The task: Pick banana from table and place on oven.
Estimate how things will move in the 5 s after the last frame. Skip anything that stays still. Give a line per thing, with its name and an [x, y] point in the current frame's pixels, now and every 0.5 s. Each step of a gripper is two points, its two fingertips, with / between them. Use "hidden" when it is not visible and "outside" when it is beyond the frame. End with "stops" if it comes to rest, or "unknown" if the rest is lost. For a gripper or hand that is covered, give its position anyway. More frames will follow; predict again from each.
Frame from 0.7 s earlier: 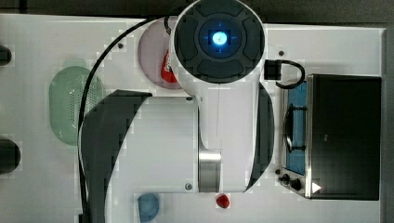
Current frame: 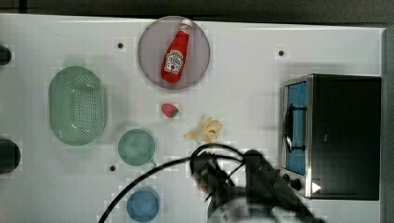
peeled yellow banana: [206, 131] [206, 131] [206, 131] [206, 131] [206, 131] hidden hidden hidden [306, 100] hidden hidden
gripper: [243, 203]/[211, 164] [234, 141]/[211, 112] [221, 140]/[202, 118] [216, 137]/[199, 116] [212, 149]/[199, 134] [209, 140]/[203, 132] [210, 129]/[202, 120] [223, 122]/[214, 111] [291, 116]/[281, 101] [346, 145]/[339, 134] [345, 149]/[333, 134]

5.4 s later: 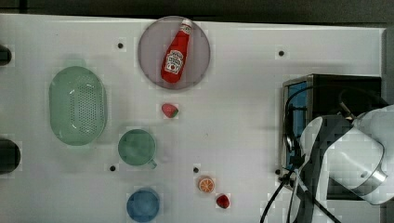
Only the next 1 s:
gripper: [355, 148]/[333, 123] [344, 149]/[314, 126] [260, 106]/[223, 78]

